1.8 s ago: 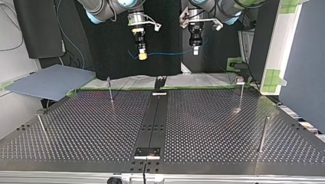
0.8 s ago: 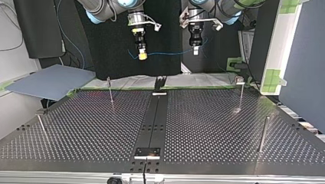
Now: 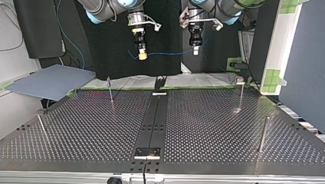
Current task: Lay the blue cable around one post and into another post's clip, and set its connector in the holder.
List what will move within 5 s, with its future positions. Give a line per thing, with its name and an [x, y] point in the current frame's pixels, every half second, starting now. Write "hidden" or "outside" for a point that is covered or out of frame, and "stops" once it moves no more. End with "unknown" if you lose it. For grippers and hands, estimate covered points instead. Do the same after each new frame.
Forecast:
blue cable: [178, 54] [178, 54] [177, 53] [176, 54] [175, 58] [173, 62] [178, 68] [188, 77] [198, 86] [209, 93] [219, 105]
robot's left gripper: [196, 54] [195, 54] [195, 52] [191, 45] [190, 50] [189, 59] [198, 64] [216, 77] [244, 89] [266, 96] [288, 117]
robot's right gripper: [143, 56] [143, 56] [144, 55] [147, 51] [146, 55] [141, 61] [141, 73] [150, 81] [155, 91] [168, 97] [173, 104]

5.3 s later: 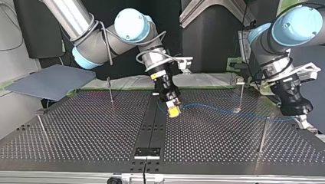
blue cable: [225, 112] [233, 119] [236, 128] [230, 128] [223, 126] [217, 123] [214, 119] [210, 118] [205, 121] [198, 119] [191, 112]
robot's left gripper: [304, 125] outside outside [305, 144] [290, 136] [273, 129] [266, 128] [267, 126] [262, 129] stops
robot's right gripper: [175, 109] [178, 113] [174, 124] [170, 124] [168, 121] [168, 112] [163, 105] [150, 99] [134, 93] [120, 85] [107, 73]

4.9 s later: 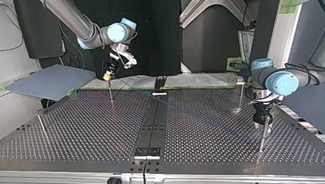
blue cable: [193, 115] [185, 102] [180, 93] [179, 89] [179, 88] [185, 86] [193, 84] [201, 81] [206, 83] [209, 84] [208, 89]
robot's left gripper: [263, 129] [263, 129] [263, 129] [262, 129] [263, 129] [261, 129] [260, 129] [256, 127] [254, 127] [251, 122] [253, 112]
robot's right gripper: [109, 76] [100, 60] [95, 47] [90, 46] [82, 50] [82, 54] [81, 64] [88, 67] [93, 70] stops

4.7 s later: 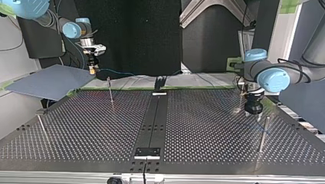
blue cable: [209, 84] [207, 91] [211, 85] [210, 91] [210, 91] [210, 91] [212, 88] [211, 90] [213, 86] stops
robot's left gripper: [253, 117] [254, 111] [262, 109] [278, 101] [303, 109] [286, 109] [279, 102] [273, 102] [257, 94] [237, 82] [216, 70]

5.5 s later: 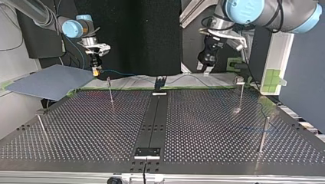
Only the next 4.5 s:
robot's left gripper: [203, 72] [190, 71] [178, 67] [158, 72] [128, 66] [103, 56] [113, 66] [129, 73] [132, 62] [136, 57]

